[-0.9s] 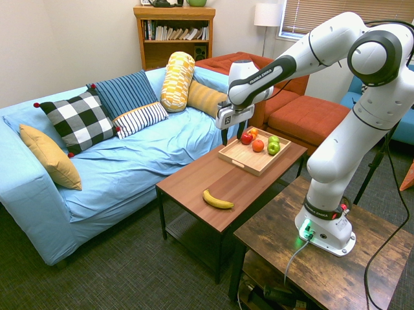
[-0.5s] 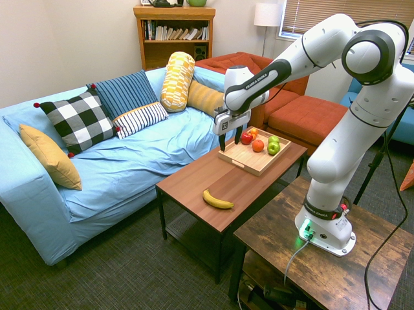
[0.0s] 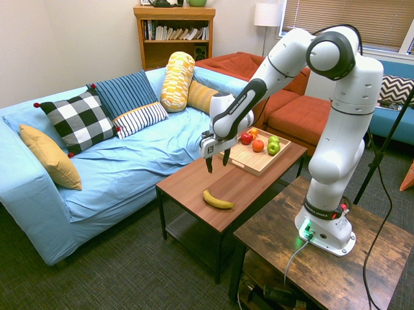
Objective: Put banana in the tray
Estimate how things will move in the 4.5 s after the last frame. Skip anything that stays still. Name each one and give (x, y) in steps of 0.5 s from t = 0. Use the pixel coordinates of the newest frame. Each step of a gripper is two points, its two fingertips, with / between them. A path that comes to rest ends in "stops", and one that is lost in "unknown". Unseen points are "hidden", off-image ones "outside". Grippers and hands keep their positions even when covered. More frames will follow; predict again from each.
yellow banana: (217, 201) (217, 201) (217, 201) (217, 201) (217, 199) (217, 189) (223, 166) (235, 148) (243, 147) (248, 153)
robot gripper: (210, 172)/(224, 165) (207, 192)/(221, 184) (205, 201)/(219, 193) (205, 204)/(217, 197) (205, 203)/(214, 197) (206, 192)/(212, 187) (212, 168)/(218, 164) (224, 148)/(229, 145) (232, 146)/(238, 143) (237, 152)/(243, 150)

